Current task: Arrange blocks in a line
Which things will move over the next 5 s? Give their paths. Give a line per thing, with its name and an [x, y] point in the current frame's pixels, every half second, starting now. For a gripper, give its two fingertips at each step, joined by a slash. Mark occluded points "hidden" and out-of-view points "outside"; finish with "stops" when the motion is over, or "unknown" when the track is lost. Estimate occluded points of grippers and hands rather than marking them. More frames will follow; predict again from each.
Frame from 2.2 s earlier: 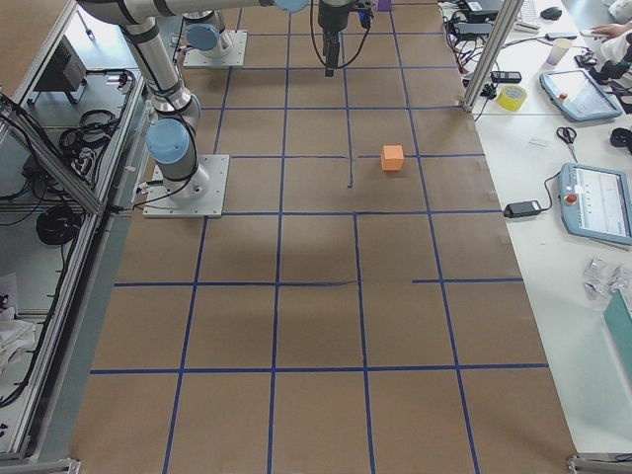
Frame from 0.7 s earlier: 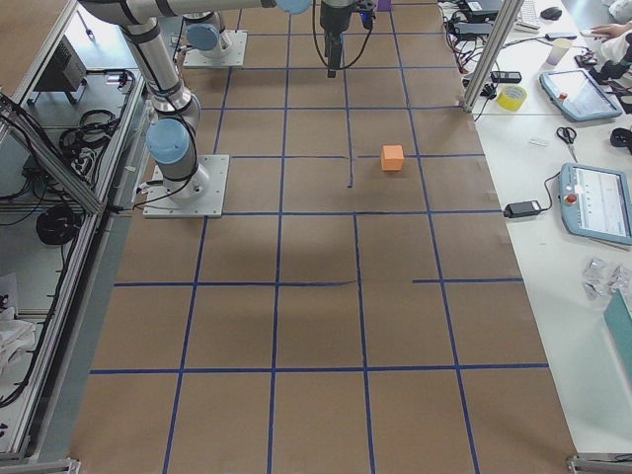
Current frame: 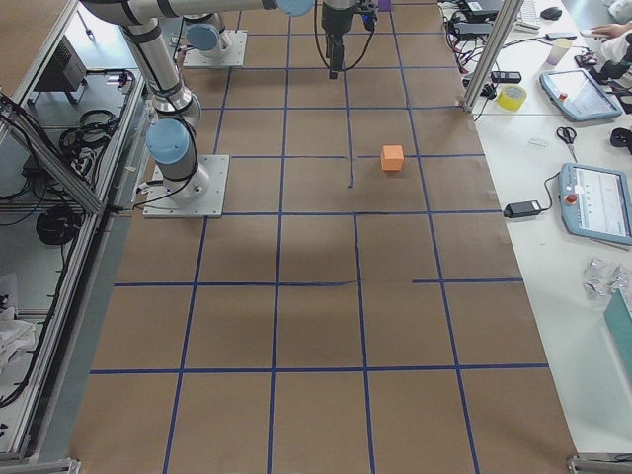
orange block: [392, 158] [392, 158] [392, 158] [392, 158] [392, 158] [392, 158] [392, 158] [392, 158] [393, 148] [396, 130] [398, 111]
robot's right gripper: [330, 59]/[333, 78] [340, 63]/[343, 82] [352, 77]/[354, 96] [389, 99]/[393, 118] [407, 125]/[410, 144] [406, 136]/[409, 154] [397, 143]/[399, 161] [390, 146]/[393, 164] [391, 150]/[393, 163] [400, 142]/[402, 153] [400, 110]/[401, 120]

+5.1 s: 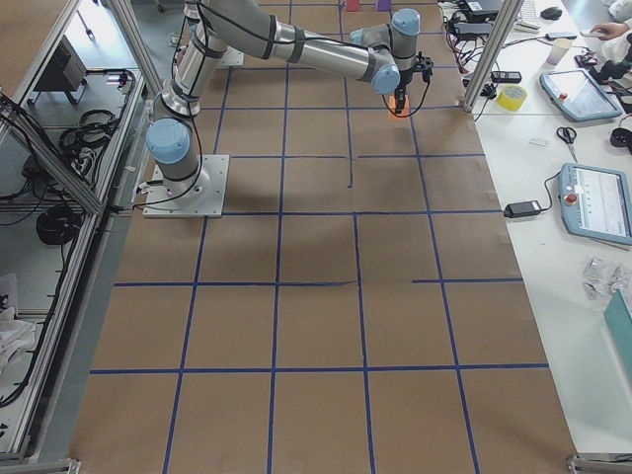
orange block: [399, 107] [390, 98] [384, 92] [384, 93] [383, 94] [383, 94] [383, 94] [383, 94] [383, 94] [383, 94] [387, 83]
robot's left gripper: outside outside outside outside outside [365, 5]/[370, 16] [376, 41]/[382, 53] [383, 67]/[391, 79] [383, 80]/[389, 93] [379, 87]/[384, 100] [380, 90]/[384, 99]
robot's right gripper: [397, 103]/[398, 113] [386, 85]/[388, 95] [382, 86]/[383, 96] [383, 75]/[385, 92] [387, 69]/[388, 86] [381, 70]/[384, 89] [357, 77]/[361, 97] [341, 69]/[345, 89] [329, 65]/[331, 85] [328, 69]/[331, 88] [328, 72]/[331, 90]

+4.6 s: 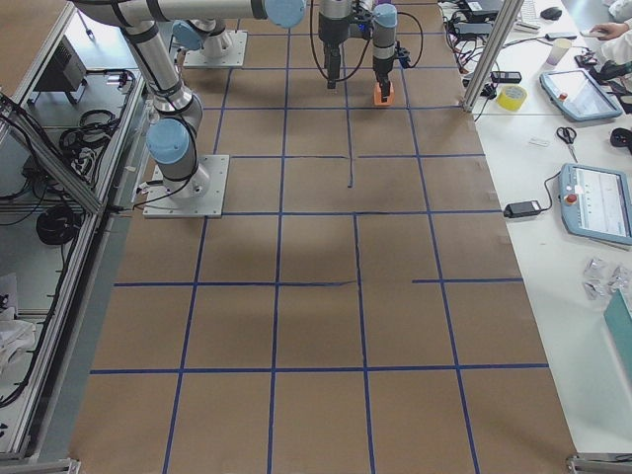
orange block: [383, 94] [388, 81] [392, 69] [384, 41] [374, 12] hidden hidden hidden hidden hidden hidden
robot's left gripper: [379, 87]/[383, 100] [381, 90]/[384, 98] [387, 73]/[391, 80] [380, 46]/[383, 53] [369, 16]/[372, 22] outside outside outside outside stops

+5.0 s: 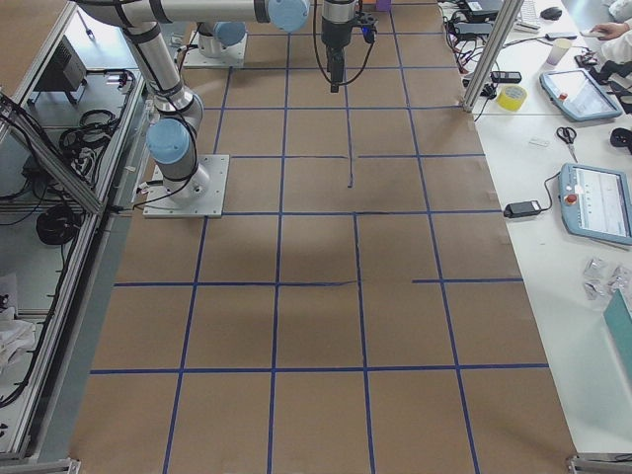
robot's left gripper: outside/[365, 2] outside/[365, 5] [364, 2]/[365, 7] [364, 4]/[365, 9] [364, 4]/[365, 9] [364, 4]/[365, 9] [364, 4]/[365, 9] [364, 4]/[365, 10] outside/[366, 8] outside outside

